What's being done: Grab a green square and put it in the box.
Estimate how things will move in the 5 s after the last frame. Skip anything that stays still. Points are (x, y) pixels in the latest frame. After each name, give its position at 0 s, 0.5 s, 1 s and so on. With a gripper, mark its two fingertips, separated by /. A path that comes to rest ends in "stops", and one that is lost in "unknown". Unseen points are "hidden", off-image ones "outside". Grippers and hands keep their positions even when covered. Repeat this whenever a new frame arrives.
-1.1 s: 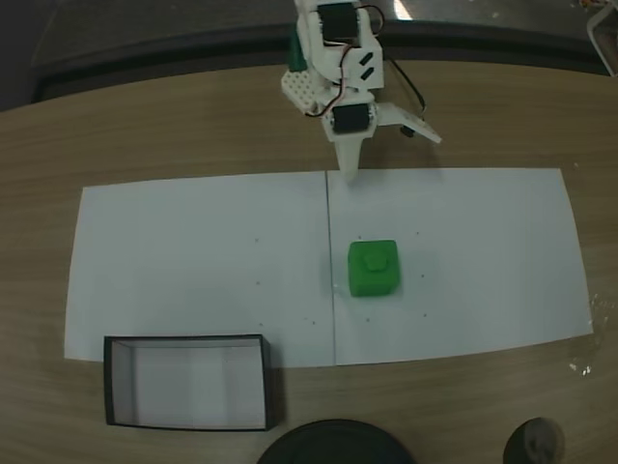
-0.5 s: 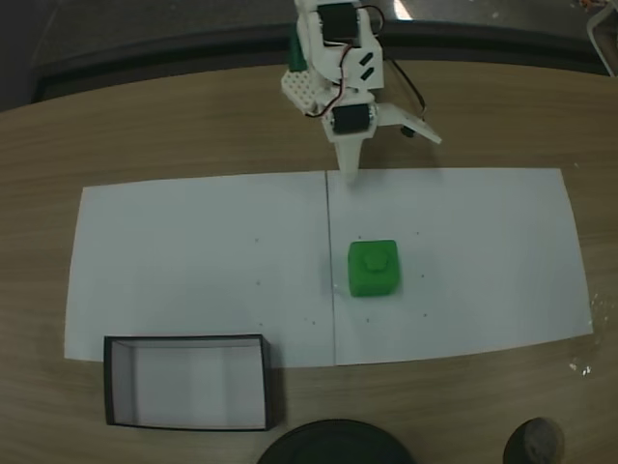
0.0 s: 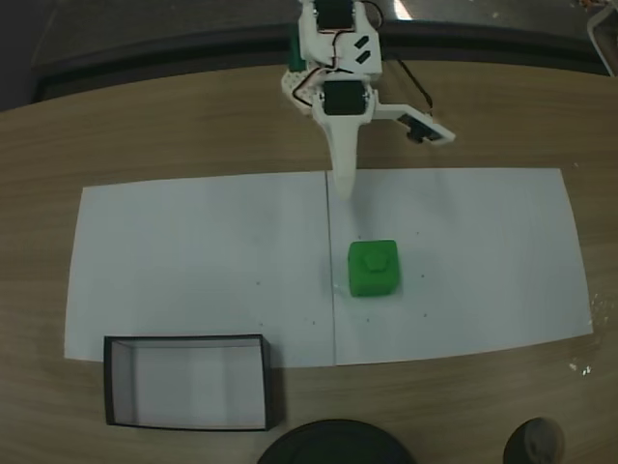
green block: (374, 268) (374, 268) (374, 268) (374, 268) (370, 269) (318, 276) (179, 309) (188, 375) (188, 384) (179, 385) (179, 385)
white robot gripper: (345, 199)/(345, 192) (416, 190)/(387, 169) (381, 282)/(373, 224) (376, 301)/(371, 241) (373, 300)/(369, 247) (313, 303)/(321, 256) (155, 333)/(190, 290) (171, 390)/(195, 353) (186, 372)/(215, 324) (262, 258)/(271, 235) (376, 51)/(366, 33)

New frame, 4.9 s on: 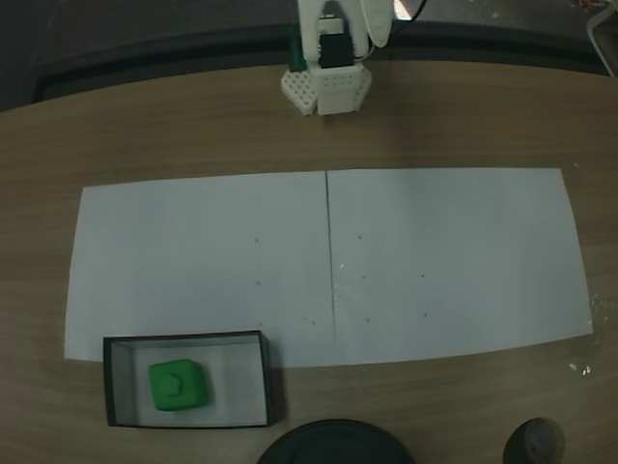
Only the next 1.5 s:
white robot gripper: (380, 46)/(369, 29) (356, 69)/(352, 50) (357, 131)/(355, 117) (358, 193)/(357, 184)

